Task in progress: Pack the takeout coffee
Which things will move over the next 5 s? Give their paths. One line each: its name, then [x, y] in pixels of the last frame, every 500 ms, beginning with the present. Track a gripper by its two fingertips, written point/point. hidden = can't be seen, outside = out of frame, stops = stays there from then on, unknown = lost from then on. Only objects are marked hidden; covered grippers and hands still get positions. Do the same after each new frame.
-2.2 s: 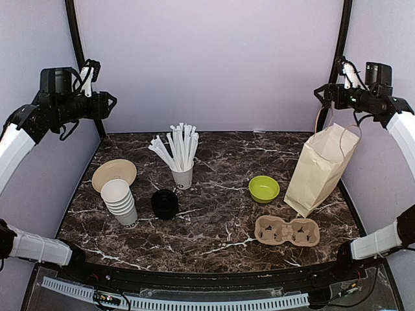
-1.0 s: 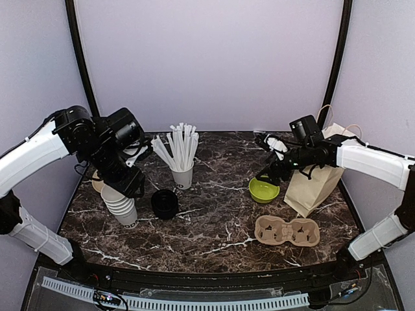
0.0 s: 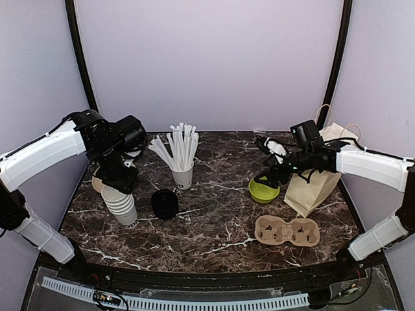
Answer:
white paper cup: [118, 196] [117, 195] [97, 194] [96, 192] [101, 190] [101, 186] [103, 175] [104, 164] [139, 158] [196, 175] [207, 201]
stack of white paper cups: [121, 206] [121, 205] [101, 204] [100, 202] [107, 200] [106, 197] [111, 195] stops
robot's left gripper: [121, 188]/[131, 192] [127, 192]/[127, 193] [102, 186]/[103, 186] [102, 186]/[102, 186] [102, 177]/[103, 177] [108, 179]/[109, 179] [109, 172]/[109, 173] [108, 151]/[108, 151] [115, 131]/[116, 131] [200, 175]/[201, 176] [210, 201]/[210, 202]
robot's right gripper: [255, 180]/[264, 164] [255, 180]/[263, 165] [255, 181]/[263, 166] [254, 182]/[262, 167] [254, 183]/[262, 168] [252, 185]/[259, 171] [250, 186]/[257, 171] [250, 186]/[257, 171] [252, 178]/[257, 163] [258, 163]/[265, 150] [259, 160]/[266, 148]

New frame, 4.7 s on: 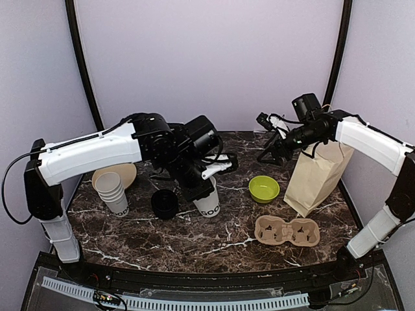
white paper cup: [206, 197] [208, 205] [211, 212] [212, 216] stops
black cup lid: [165, 201] [165, 201] [165, 201] [165, 201] [165, 201] [165, 201] [164, 201] [165, 197] [179, 154] [196, 125] [210, 118]
robot's left gripper: [206, 195]/[207, 195] [214, 215]/[215, 216] [213, 220]/[216, 231] [182, 173]/[193, 185] [170, 193]/[183, 201] [173, 201]/[182, 206] [174, 205]/[177, 207] [173, 200]/[176, 201] [186, 169]/[187, 169] [202, 124]/[203, 125] [215, 121]/[215, 122]
robot's right gripper: [258, 160]/[265, 147] [258, 163]/[264, 151] [257, 162]/[264, 151] [261, 169]/[268, 156] [262, 172]/[269, 158] [262, 171]/[269, 157] [262, 171]/[269, 158] [261, 171]/[268, 158] [257, 165]/[262, 152] [242, 136]/[240, 135] [237, 113]/[225, 121]

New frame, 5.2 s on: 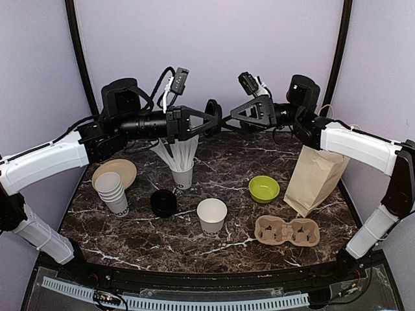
black cup lid: [213, 119] [213, 118] [215, 117] [215, 119] [222, 140] [234, 157] [237, 164] [234, 167] [230, 176] [225, 190] [220, 205]
robot's left gripper: [216, 121]/[216, 121] [216, 121]/[217, 121] [218, 119]/[218, 120] [219, 121]/[220, 122] [190, 136]/[199, 141] [177, 199]/[186, 205] [191, 209]/[199, 215] [198, 217]/[205, 223] [182, 197]/[192, 205] [167, 185]/[180, 190] [157, 183]/[170, 187]
robot's right gripper: [231, 114]/[220, 124] [223, 115]/[213, 125] [223, 112]/[213, 123] [221, 114]/[212, 124] [218, 140]/[221, 137] [235, 164]/[239, 152] [237, 171]/[241, 156] [236, 174]/[239, 159] [228, 188]/[228, 169] [226, 209]/[224, 190] [224, 217]/[221, 197]

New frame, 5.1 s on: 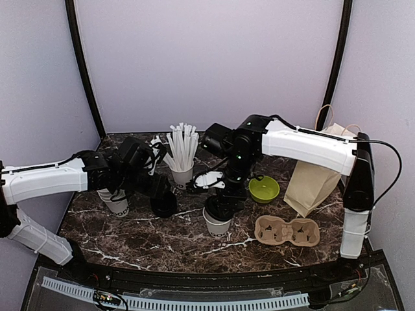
robot's left gripper: [157, 182]/[170, 187] [155, 185]/[168, 189] [165, 184]/[177, 187] [188, 193]/[197, 192] [197, 205]/[205, 204] [199, 210]/[207, 209] [199, 211]/[207, 210] [199, 208]/[207, 207] [200, 203]/[210, 204] [202, 196]/[212, 197] [204, 196]/[217, 198]
robot's right gripper: [223, 217]/[220, 197] [221, 222]/[218, 199] [224, 217]/[220, 190] [242, 189]/[246, 179] [236, 204]/[239, 200] [236, 206]/[239, 203] [235, 211]/[238, 209] [234, 213]/[237, 213] [235, 209]/[238, 206] [236, 208]/[239, 204] [238, 209]/[241, 205]

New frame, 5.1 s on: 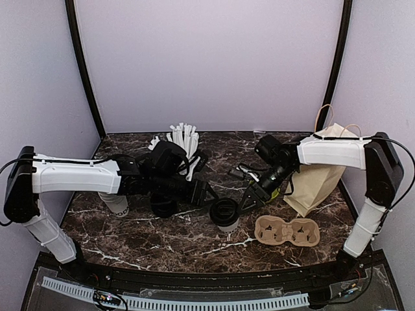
black cup lid: [224, 212] [229, 216] [227, 214] [224, 209] [221, 207] [220, 207] [221, 204] stops
robot's left gripper: [205, 197]/[217, 199] [208, 203]/[220, 205] [207, 202]/[218, 204] [199, 195]/[212, 198] [199, 185]/[211, 188] [211, 192]/[220, 195] [207, 196]/[216, 197] [202, 190]/[211, 190] [202, 193]/[210, 193] [204, 197]/[212, 196] [205, 197]/[211, 196]
robot's right gripper: [239, 212]/[242, 207] [245, 216]/[248, 211] [242, 209]/[245, 204] [242, 207]/[245, 202] [240, 212]/[243, 205] [234, 213]/[239, 206] [236, 201]/[241, 195] [236, 204]/[241, 198] [236, 209]/[241, 203] [234, 211]/[239, 205] [233, 211]/[239, 206]

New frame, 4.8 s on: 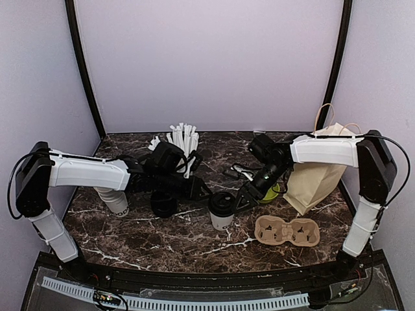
robot's left gripper: [204, 196]/[212, 196] [206, 198]/[210, 198] [205, 198]/[209, 198] [201, 201]/[206, 201] [200, 201]/[206, 201] [201, 201]/[206, 201] [200, 200]/[206, 200] [204, 177]/[214, 178] [171, 146]/[190, 147] [163, 150]/[182, 152] [163, 152]/[182, 154]
robot's right gripper: [234, 212]/[239, 206] [233, 211]/[239, 207] [233, 210]/[241, 205] [234, 193]/[242, 186] [230, 205]/[236, 199] [228, 210]/[234, 205] [227, 209]/[234, 204] [227, 183]/[234, 174] [218, 194]/[223, 172] [216, 202]/[220, 182] [216, 203]/[219, 185]

